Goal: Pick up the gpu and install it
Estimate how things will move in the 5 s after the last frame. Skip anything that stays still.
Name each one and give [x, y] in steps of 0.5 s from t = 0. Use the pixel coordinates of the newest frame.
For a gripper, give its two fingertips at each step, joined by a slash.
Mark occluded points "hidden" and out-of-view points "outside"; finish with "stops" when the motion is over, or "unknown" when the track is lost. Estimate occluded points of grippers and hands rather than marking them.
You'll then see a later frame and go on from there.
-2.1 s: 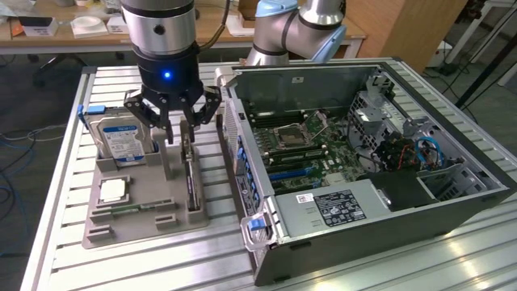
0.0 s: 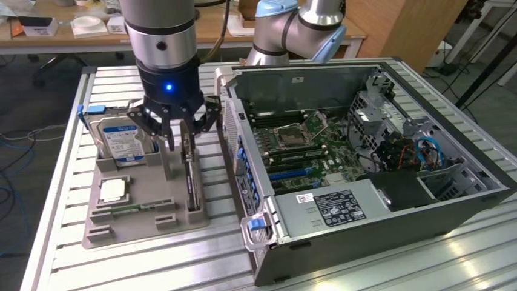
gripper: [192, 146]/[174, 148] [193, 148]/[174, 149] [193, 149]/[174, 151] [193, 151]/[175, 152] [193, 152]/[175, 154] [193, 154]/[175, 156] [194, 158]/[176, 159] [194, 161]/[176, 162] [194, 163]/[176, 165] stops

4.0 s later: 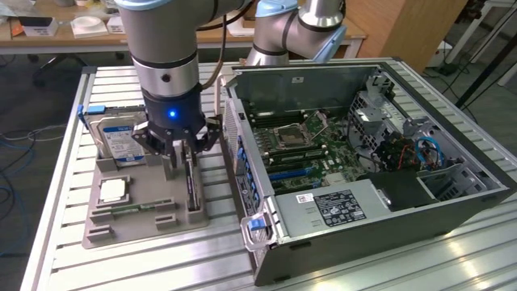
gripper: [194, 163]/[176, 165] [195, 165]/[177, 167] [196, 166]/[178, 168] [196, 169]/[178, 171] [196, 171]/[179, 173] [197, 172]/[180, 174] [198, 173]/[181, 175] stops

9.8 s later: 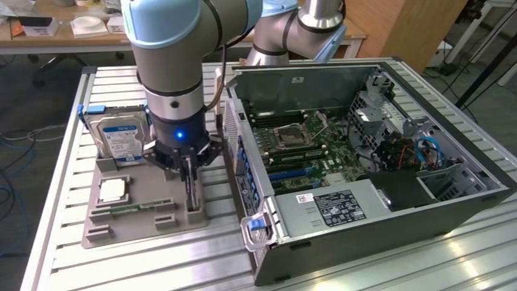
graphics card: [190, 178] [190, 177] [190, 175] [189, 173] [189, 171] [188, 170] [188, 169] [188, 168] [188, 167] stops
gripper: [194, 177]/[185, 178] [194, 175]/[185, 176] [194, 173]/[185, 174] [194, 171]/[185, 172] [193, 169]/[184, 170] [193, 167]/[184, 168] [193, 166]/[184, 167] [193, 166]/[184, 167] stops

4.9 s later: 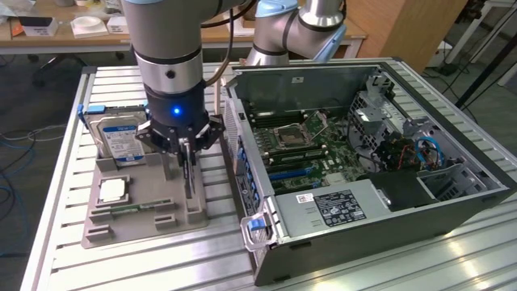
graphics card: [187, 164] [187, 163] [187, 161] [186, 159] [186, 158] [185, 156] [185, 154] [185, 151] [184, 149] [184, 147] [184, 144]
gripper: [193, 162]/[183, 163] [192, 161]/[183, 162] [192, 159]/[183, 160] [192, 158]/[183, 159] [192, 156]/[182, 157] [191, 154]/[182, 155] [191, 152]/[181, 153] [191, 149]/[181, 150] [191, 147]/[181, 148] [190, 145]/[180, 146] [190, 143]/[180, 144]

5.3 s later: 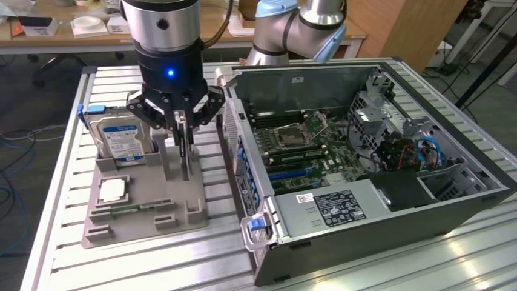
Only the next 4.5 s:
graphics card: [183, 143] [183, 140] [182, 137] [182, 134] [181, 132] [181, 129] [180, 126] [180, 122] [179, 119] [179, 116]
gripper: [190, 142]/[180, 143] [189, 139]/[179, 141] [189, 137]/[178, 138] [188, 135]/[178, 136] [188, 132]/[177, 133] [187, 130]/[176, 131] [187, 127]/[176, 128] [186, 125]/[175, 126] [186, 122]/[175, 123] [185, 119]/[174, 120]

